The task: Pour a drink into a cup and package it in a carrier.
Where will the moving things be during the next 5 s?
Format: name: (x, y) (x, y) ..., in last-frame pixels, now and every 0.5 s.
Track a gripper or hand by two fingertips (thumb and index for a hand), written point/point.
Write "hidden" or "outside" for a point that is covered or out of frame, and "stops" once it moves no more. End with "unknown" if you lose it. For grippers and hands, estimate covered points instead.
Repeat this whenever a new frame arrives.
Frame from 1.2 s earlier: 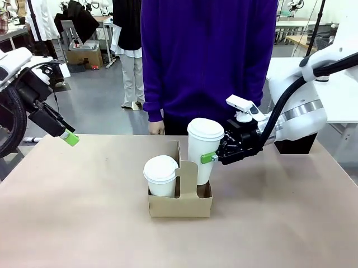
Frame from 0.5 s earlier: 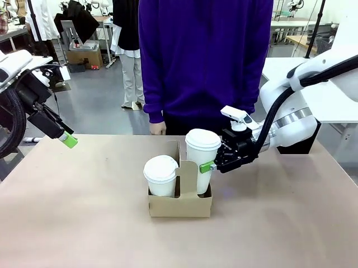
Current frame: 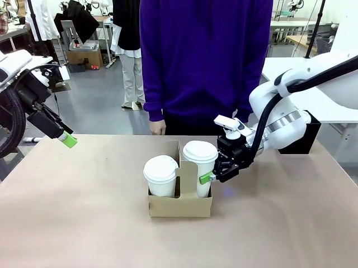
white lidded paper cup: (199, 171) (199, 179) (198, 180) (198, 181) (198, 181) (198, 181) (198, 181) (198, 181) (198, 181) (198, 176) (197, 151)
white lidded paper cup: (162, 182) (162, 182) (163, 182) (163, 181) (163, 181) (163, 181) (163, 181) (163, 181) (163, 181) (165, 177) (171, 155)
brown cardboard cup carrier: (180, 185) (180, 185) (181, 184) (181, 184) (181, 184) (181, 184) (181, 184) (181, 184) (181, 184) (182, 180) (184, 158)
hand on the left: (163, 136)/(159, 138) (162, 135)/(158, 137) (163, 136)/(160, 138) (163, 135)/(160, 138) (163, 135)/(159, 137) (162, 135)/(159, 137) (163, 136)/(160, 138) (166, 136)/(161, 139) (176, 140)/(168, 146) (185, 139)/(175, 147) (190, 120)/(180, 127)
hand on the right: outside (234, 135)/(238, 137) (234, 134)/(238, 137) (234, 134)/(238, 136) (232, 135)/(237, 136) (232, 135)/(237, 136) (233, 135)/(237, 136) (233, 135)/(238, 136) (236, 135)/(240, 135) (237, 133)/(241, 134) (233, 125)/(236, 127)
robot's right gripper: (185, 167)/(199, 179) (184, 176)/(199, 189) (185, 174)/(202, 189) (193, 161)/(211, 177) (232, 132)/(245, 150) (280, 121)/(281, 134) (293, 128)/(289, 139) stops

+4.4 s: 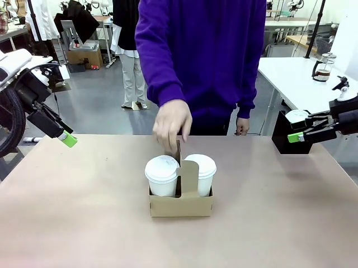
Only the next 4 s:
white lidded paper cup: (198, 181) (197, 156) (197, 132) (196, 107) (259, 93) (322, 78) (352, 74) stops
white lidded paper cup: (163, 181) (170, 160) (177, 138) (183, 116) (243, 98) (303, 80) (330, 73) stops
brown cardboard cup carrier: (181, 184) (183, 162) (186, 140) (188, 118) (250, 100) (311, 82) (338, 75) stops
hand on the left: (185, 142)/(174, 151) (189, 124)/(179, 131) (193, 105)/(184, 111) (197, 87)/(190, 91) (262, 73)/(255, 77) (326, 59)/(321, 63) (355, 52)/(351, 56) (295, 94)/(291, 97) (265, 109)/(261, 112)
hand on the right: (238, 135)/(242, 135) (234, 127)/(237, 128) (230, 119)/(232, 121) (225, 111)/(227, 114) outside outside outside outside outside

